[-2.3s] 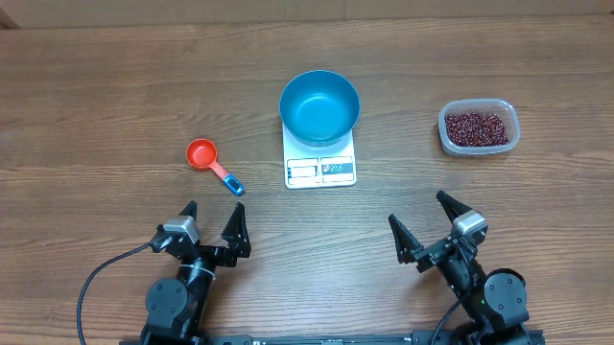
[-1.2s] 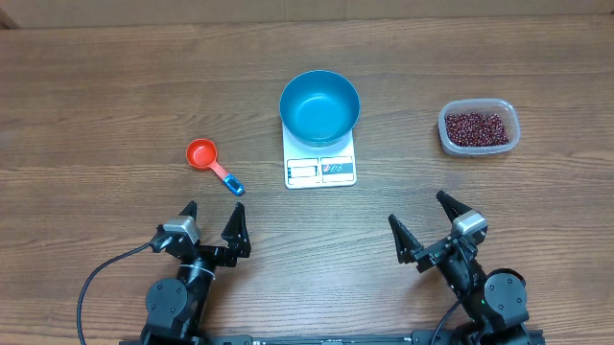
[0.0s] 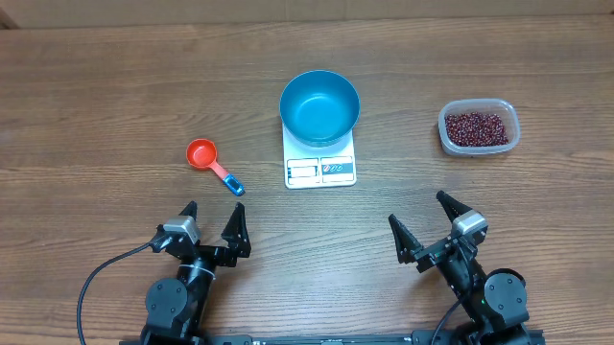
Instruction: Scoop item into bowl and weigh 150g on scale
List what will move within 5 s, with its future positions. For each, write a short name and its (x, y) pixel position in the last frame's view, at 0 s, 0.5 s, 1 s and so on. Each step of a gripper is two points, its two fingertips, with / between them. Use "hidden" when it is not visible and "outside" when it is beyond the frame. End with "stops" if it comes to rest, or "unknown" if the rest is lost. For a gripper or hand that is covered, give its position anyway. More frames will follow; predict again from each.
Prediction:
robot's left gripper: (195, 203)/(240, 205) (195, 203)/(240, 205) (195, 203)/(240, 205) (187, 201)/(232, 200) (173, 191)/(220, 191) (170, 182)/(221, 175) (170, 140)/(223, 127) (201, 138)/(249, 127) (190, 175)/(232, 149) (203, 182)/(240, 157) (209, 185)/(243, 162)

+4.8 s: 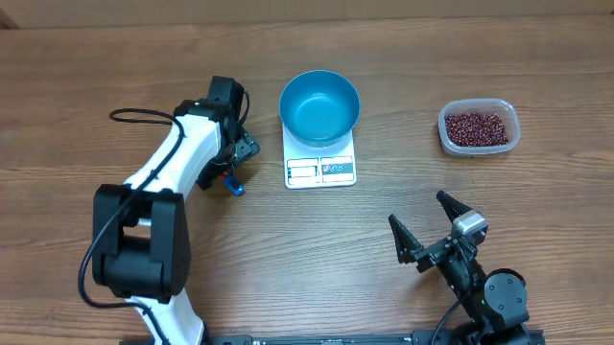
red measuring scoop with blue handle tip: (212, 165) (212, 165) (212, 165) (215, 163) (216, 158) (219, 128) (225, 74) (255, 58) (286, 43) (284, 56) (319, 75)
robot's left gripper: (208, 180)/(243, 156) (210, 183)/(239, 162) (212, 177)/(228, 165) (217, 172)/(225, 166) (218, 170)/(223, 167) (218, 128)/(222, 125) (221, 79)/(226, 77) (239, 61)/(244, 59) (287, 57)/(293, 55) (280, 68)/(286, 67) (320, 88)/(326, 86)
robot's right gripper: (393, 216)/(436, 194) (393, 216)/(436, 194) (393, 216)/(436, 194) (393, 216)/(436, 194) (393, 216)/(436, 194) (393, 216)/(436, 194) (393, 216)/(436, 194) (393, 216)/(436, 194) (393, 216)/(436, 194) (393, 216)/(437, 194) (378, 241)/(407, 203)

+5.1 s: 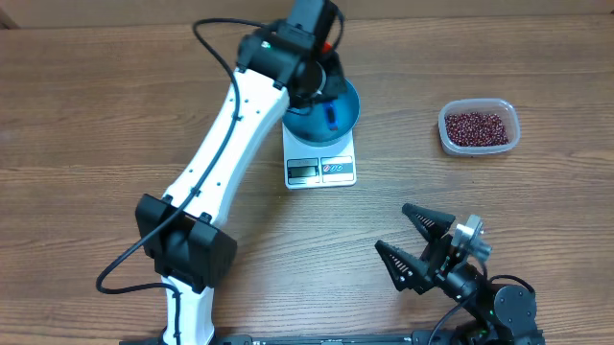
red measuring scoop with blue handle tip: (326, 79) (334, 87) (343, 96) (349, 103) (344, 103) (336, 103) stops
robot's left gripper: (330, 93)/(335, 91) (351, 106)/(357, 103) (353, 113)/(359, 110) (354, 114)/(359, 111) (357, 117)/(362, 113) (348, 111)/(352, 107) stops
robot's right gripper: (379, 241)/(403, 207) (391, 236)/(397, 213) (389, 234)/(394, 216) (379, 213)/(398, 209) (352, 152)/(381, 150) (351, 135)/(373, 130) (352, 124)/(367, 123) (352, 122)/(364, 122) (353, 115)/(364, 115) (352, 115)/(360, 116) (354, 115)/(356, 116)

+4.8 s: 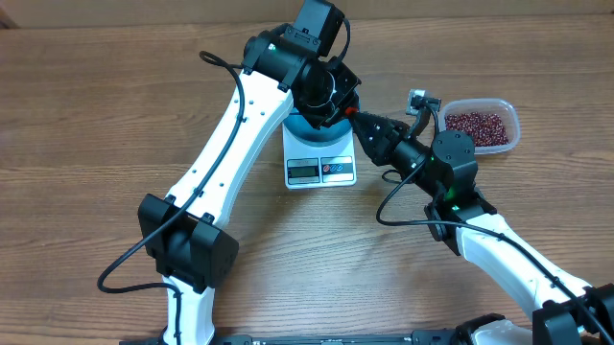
red measuring scoop with blue handle tip: (338, 103) (339, 103) (356, 108) (384, 103) (432, 100) (479, 114) (505, 120) stops
robot's left gripper: (352, 111)/(356, 106) (350, 113)/(357, 106) (330, 116)/(373, 91) (288, 81)/(343, 71) (278, 97)/(312, 97) (329, 124)/(330, 124) (348, 158)/(349, 158) (343, 162)/(343, 162) (342, 162)/(342, 162) (329, 163)/(329, 163) (335, 163)/(336, 163)
robot's right gripper: (354, 115)/(358, 115) (354, 116)/(354, 116) (365, 118)/(365, 118) (389, 110)/(389, 110) (440, 113)/(440, 113) (500, 124)/(500, 124) stops

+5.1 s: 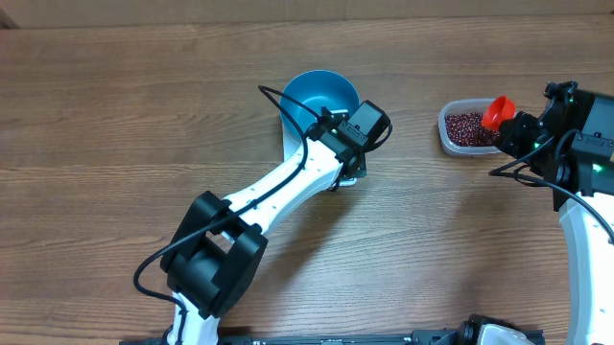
robot's left gripper: (336, 164)/(336, 164) (330, 162)/(330, 162) (323, 164)/(324, 164) (324, 164)/(324, 164) (325, 166)/(325, 166) (326, 166)/(326, 166) (326, 166)/(327, 166) (327, 165)/(327, 165) (322, 161)/(322, 161) (305, 176)/(305, 176) (288, 162)/(289, 162)

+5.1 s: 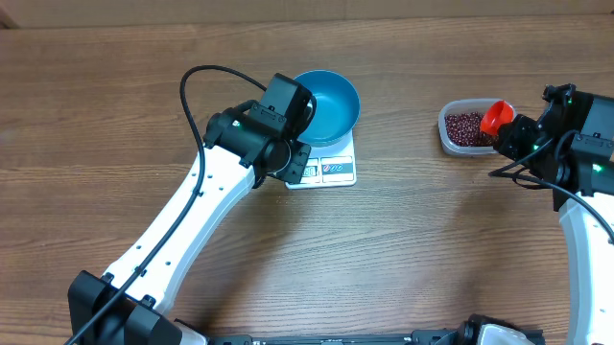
red measuring scoop with blue handle tip: (504, 124) (504, 124) (503, 125) (496, 111) hidden hidden hidden hidden hidden hidden (483, 130)
robot's left gripper: (279, 159)/(294, 164) (266, 160)/(312, 180) stops
robot's right gripper: (502, 131)/(502, 131) (502, 131)/(502, 131) (502, 132)/(502, 132) (490, 111)/(490, 111) (491, 128)/(491, 128) (493, 133)/(493, 133) (478, 139)/(478, 139) (467, 140)/(468, 140) (472, 139)/(472, 139) stops

